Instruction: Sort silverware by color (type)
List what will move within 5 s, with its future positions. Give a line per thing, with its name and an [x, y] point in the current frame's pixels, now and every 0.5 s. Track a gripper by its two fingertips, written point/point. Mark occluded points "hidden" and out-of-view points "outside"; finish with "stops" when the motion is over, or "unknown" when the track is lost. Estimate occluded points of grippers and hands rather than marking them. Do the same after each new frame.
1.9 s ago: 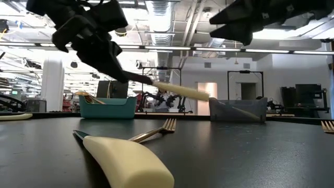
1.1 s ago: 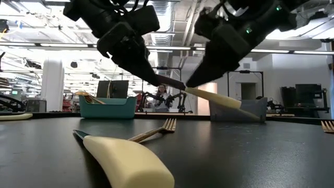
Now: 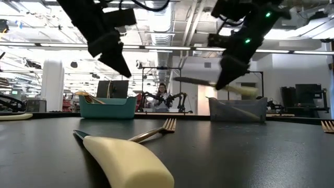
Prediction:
cream-handled knife: [217, 85] [224, 91] [230, 96] [239, 109] stops
cream-handled knife: [7, 118] [7, 118] [7, 118] [7, 118] [7, 118] [7, 118] [7, 118] [7, 117] [7, 116] [15, 117] [27, 119]
left gripper: [129, 78]/[131, 76] [113, 75]/[116, 73] [98, 73]/[100, 71] [95, 76]/[97, 75] [55, 101]/[58, 100] [42, 109]/[45, 108] [36, 112]/[42, 110] [30, 113]/[40, 112] [25, 114]/[39, 114] [34, 112]/[46, 111] [55, 108]/[59, 106]
right gripper: [217, 90]/[218, 86] [223, 94]/[225, 91] [230, 99]/[232, 97] [225, 98]/[228, 97] [203, 65]/[207, 69] [187, 61]/[191, 67] [182, 64]/[186, 70] [182, 64]/[186, 70] [183, 65]/[186, 71] [183, 67]/[187, 72] [184, 69]/[188, 75]

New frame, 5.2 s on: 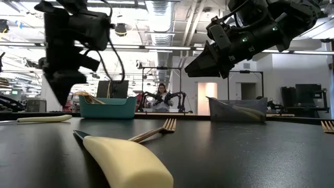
cream-handled knife: [32, 120] [32, 120] [79, 115] [97, 119] [96, 123] [96, 123] [102, 123] [149, 109] [193, 97] [218, 92] [243, 96]
left gripper: [63, 106]/[65, 104] [45, 124]/[47, 121] [89, 111]/[91, 109] [123, 95]/[125, 93] [122, 62]/[124, 60] [106, 53]/[109, 51] [100, 69]/[103, 66] [99, 59]/[102, 56] [101, 54]/[104, 51] [107, 65]/[110, 62] [114, 75]/[116, 72]
right gripper: [184, 70]/[188, 76] [185, 70]/[189, 76] [184, 63]/[187, 71] [185, 59]/[188, 68] [156, 74]/[161, 81] [119, 107]/[121, 107] [110, 124]/[109, 121] [147, 112]/[145, 108] [187, 99]/[186, 96] [215, 94]/[215, 92] [236, 90]/[239, 88]

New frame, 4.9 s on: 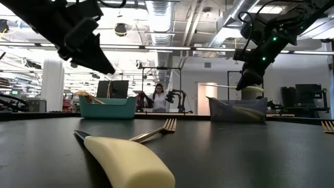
cream-handled knife: [238, 88] [241, 104] [241, 109] stops
cream-handled knife: [124, 159] [124, 159] [124, 159] [124, 159] [137, 148] [158, 130] [160, 127] [165, 124] [175, 122] [198, 90] [225, 82]
gold fork: [150, 133] [150, 133] [150, 133] [150, 133] [165, 132] [190, 130] [195, 129] [198, 128] stops
left gripper: [112, 74]/[115, 72] [114, 77]/[117, 75] [88, 105]/[113, 100] [66, 136]/[104, 126] [83, 139]/[108, 130] [116, 131]/[120, 126] [127, 123]/[131, 120] [133, 119]/[138, 114] [139, 113]/[144, 109] [143, 78]/[147, 75] [126, 75]/[129, 71]
right gripper: [237, 90]/[239, 88] [230, 87]/[233, 88] [225, 71]/[228, 76] [229, 54]/[232, 61] [224, 53]/[227, 61] [209, 60]/[212, 68] [170, 72]/[173, 82] [167, 107]/[166, 108] [172, 128]/[169, 123] [195, 95]/[193, 91] [224, 85]/[223, 82]

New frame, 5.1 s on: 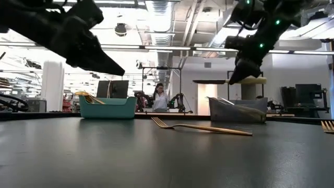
cream-handled knife: [231, 81] [237, 97] [240, 107] stops
gold fork: [199, 127] [199, 127] [199, 127] [199, 127] [199, 127] [199, 127] [200, 127] [200, 74] [198, 56] [190, 52] [184, 50]
left gripper: [122, 76]/[125, 72] [125, 81]/[128, 77] [127, 84]/[130, 80] [126, 86]/[129, 81] [126, 86]/[129, 81] [121, 89]/[125, 85] [120, 90]/[123, 86] [131, 64]/[139, 56] [148, 43]/[154, 29] [153, 36]/[158, 22] [155, 36]/[159, 24]
right gripper: [230, 85]/[230, 81] [232, 91]/[234, 89] [228, 88]/[231, 88] [213, 73]/[216, 77] [200, 79]/[205, 87] [173, 111]/[180, 114] [181, 126]/[180, 123] [190, 72]/[188, 67] [190, 57]/[188, 51] [184, 52]/[183, 47] [180, 49]/[178, 44]

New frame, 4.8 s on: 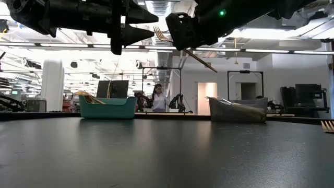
gold fork: [184, 50] [183, 49] [181, 46] [127, 45] hidden hidden hidden hidden hidden hidden hidden
gold fork: [330, 128] [330, 128] [330, 128] [330, 128] [330, 128] [330, 128] [330, 128] [330, 128] hidden [277, 114] [204, 72]
left gripper: [154, 34]/[159, 19] [156, 36]/[159, 28] [158, 33]/[159, 30] [131, 49]/[134, 45] outside [56, 36]/[59, 30] [92, 35]/[94, 31] [127, 35]/[130, 32] [139, 37]/[141, 30] [166, 26]/[168, 11] [195, 47]/[202, 39]
right gripper: [180, 49]/[178, 44] [179, 48]/[177, 43] [175, 46]/[174, 41] [179, 24]/[182, 27] [185, 25]/[190, 29] [216, 46]/[223, 50] [274, 83]/[278, 81] [333, 119]/[333, 112] [317, 129]/[317, 123] [278, 119]/[276, 112] [207, 79]/[204, 75]

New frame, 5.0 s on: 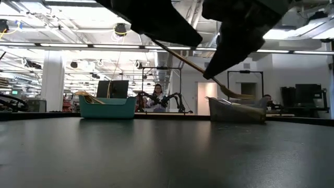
gold fork: [204, 72] [200, 72] [197, 70] [202, 73] [201, 72] [196, 69] [183, 64] [138, 48] [94, 32] [11, 29] hidden
left gripper: [195, 47]/[202, 39] [179, 72]/[183, 65] [175, 75]/[179, 70] [175, 80]/[179, 75] [174, 79]/[178, 75] [173, 76]/[177, 71] [164, 70]/[168, 65] [126, 53]/[131, 49] [89, 36]/[94, 32] outside outside
right gripper: [207, 79]/[204, 75] [200, 76]/[196, 72] [197, 75]/[194, 70] [202, 77]/[223, 74] [201, 77]/[231, 76] [195, 75]/[226, 76] [193, 70]/[222, 73] [209, 57]/[222, 57] [225, 44]/[222, 41] [221, 62]/[218, 59] [221, 62]/[218, 59]

